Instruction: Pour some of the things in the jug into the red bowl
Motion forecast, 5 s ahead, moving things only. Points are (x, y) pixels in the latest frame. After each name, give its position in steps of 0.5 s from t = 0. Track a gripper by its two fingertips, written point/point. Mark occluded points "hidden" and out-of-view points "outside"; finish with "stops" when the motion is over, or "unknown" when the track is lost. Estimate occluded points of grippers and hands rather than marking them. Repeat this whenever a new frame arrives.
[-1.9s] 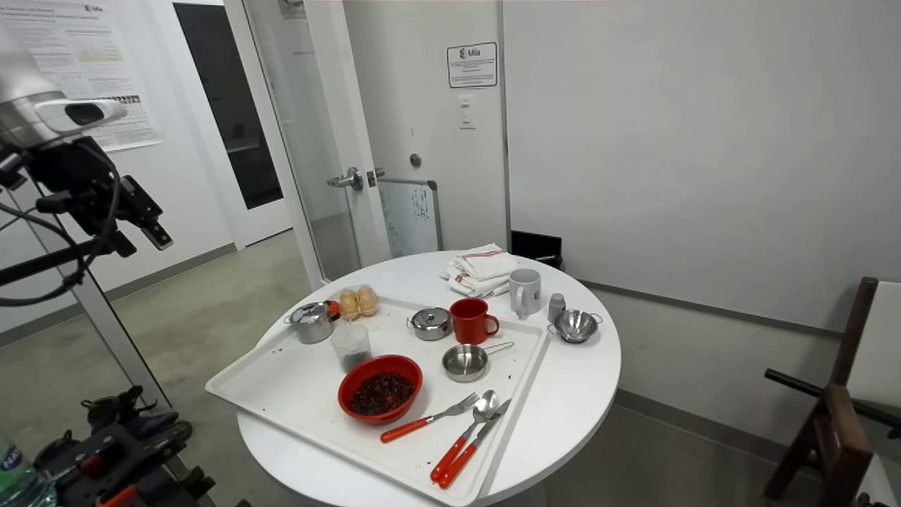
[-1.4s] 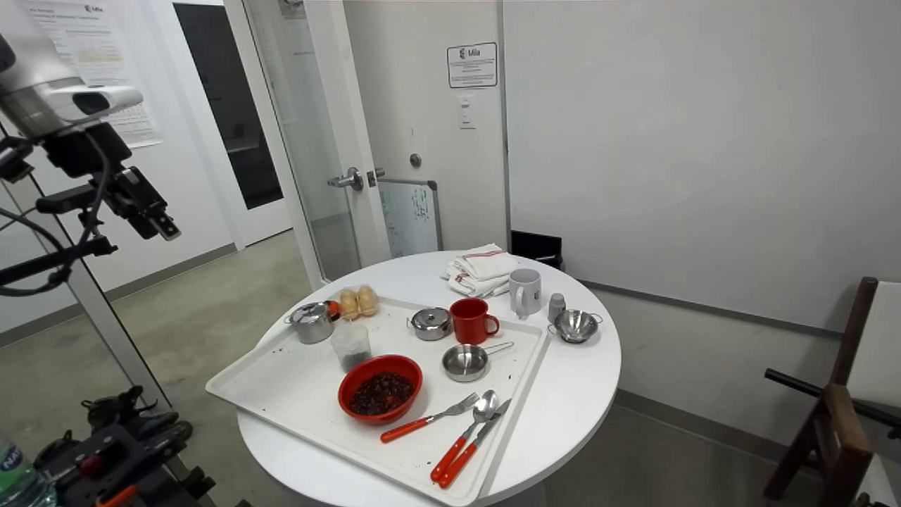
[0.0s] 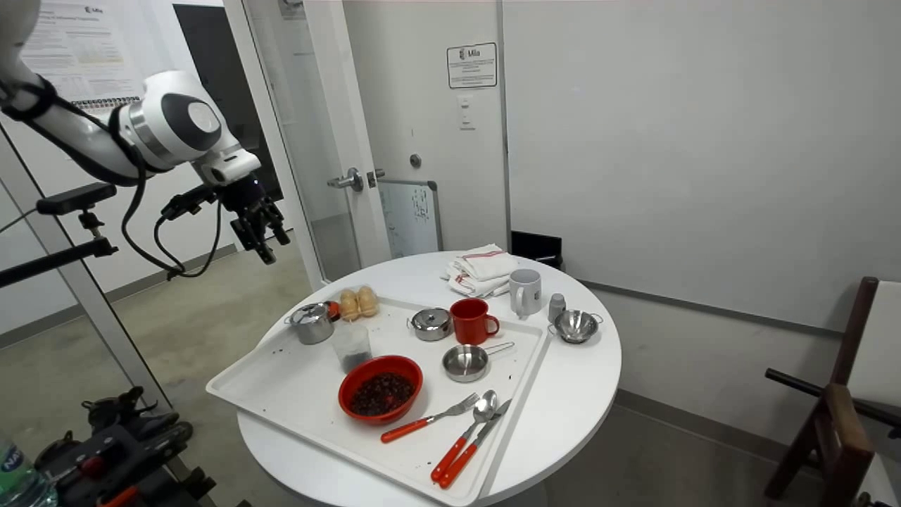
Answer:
gripper: (274, 261)/(287, 243) (284, 281)/(302, 262) (285, 299)/(313, 280) (289, 305)/(325, 287) (321, 305)/(358, 290) (318, 316)/(357, 307) (298, 323)/(337, 313) (315, 322)/(354, 312) (323, 326)/(360, 316) (336, 335)/(352, 331) (336, 327)/(347, 324)

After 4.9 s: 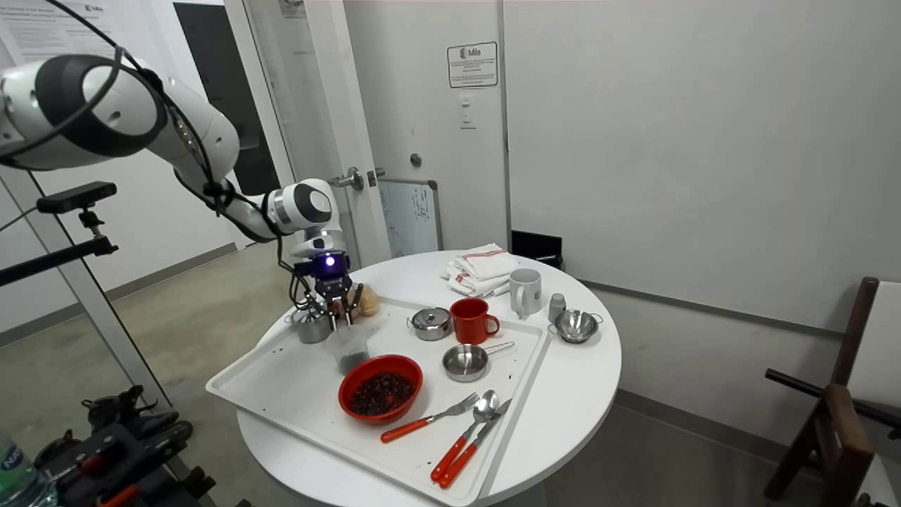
clear plastic jug: (349, 349) (341, 337) (334, 325) (325, 338) (318, 337) (315, 318) (314, 303) (319, 297) (323, 291) (322, 283) (321, 282)
gripper: (338, 332)/(349, 329) (325, 309)/(336, 306) (319, 306)/(332, 302) (315, 318)/(326, 314) (298, 325)/(309, 320) (303, 300)/(314, 294) (292, 285)/(303, 278) (296, 283)/(307, 277) (310, 274)/(322, 268) (309, 267)/(319, 261) (309, 265)/(320, 259)

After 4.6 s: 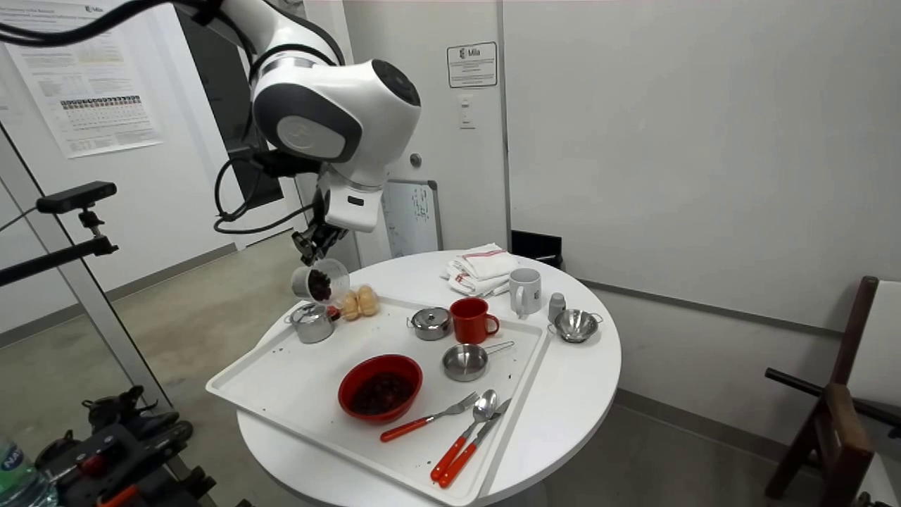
clear plastic jug: (321, 282) (321, 282) (310, 292) (324, 297) (327, 277) (331, 273) (348, 286) (345, 310) (334, 331) (327, 320) (328, 309)
gripper: (308, 266)/(319, 260) (309, 266)/(320, 260) (298, 275)/(309, 269) (316, 283)/(328, 278) (322, 269)/(334, 264) (327, 263)/(338, 257) (341, 271)/(352, 266) (337, 292)/(347, 287) (326, 313)/(336, 310) (290, 305)/(299, 301) (313, 299)/(321, 294)

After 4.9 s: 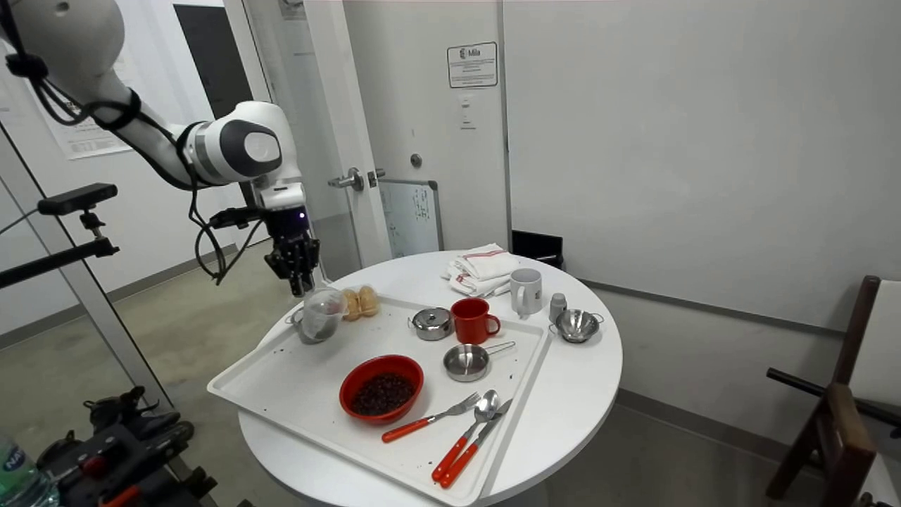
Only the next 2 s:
clear plastic jug: (322, 308) (345, 312) (359, 308) (353, 319) (351, 342)
gripper: (302, 296)/(310, 291) (342, 312)/(349, 306) (336, 297)/(342, 290) (328, 307)/(334, 300) (325, 340)/(330, 334)

